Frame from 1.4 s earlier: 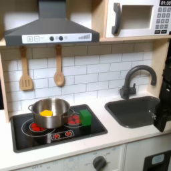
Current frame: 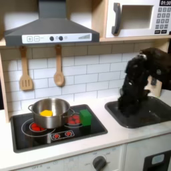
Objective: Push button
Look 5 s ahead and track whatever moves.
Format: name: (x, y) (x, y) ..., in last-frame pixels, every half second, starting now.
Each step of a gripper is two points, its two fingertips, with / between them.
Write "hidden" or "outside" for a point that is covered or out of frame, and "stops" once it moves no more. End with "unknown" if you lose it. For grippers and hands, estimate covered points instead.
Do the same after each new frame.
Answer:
gripper: (125, 115)/(129, 113) (111, 98)/(111, 98) (100, 75)/(100, 75) (89, 66)/(89, 66) (79, 60)/(79, 60) (72, 51)/(72, 51) (68, 43)/(68, 43) (62, 42)/(62, 42) (62, 40)/(62, 40) (63, 41)/(63, 41) (60, 41)/(60, 41)

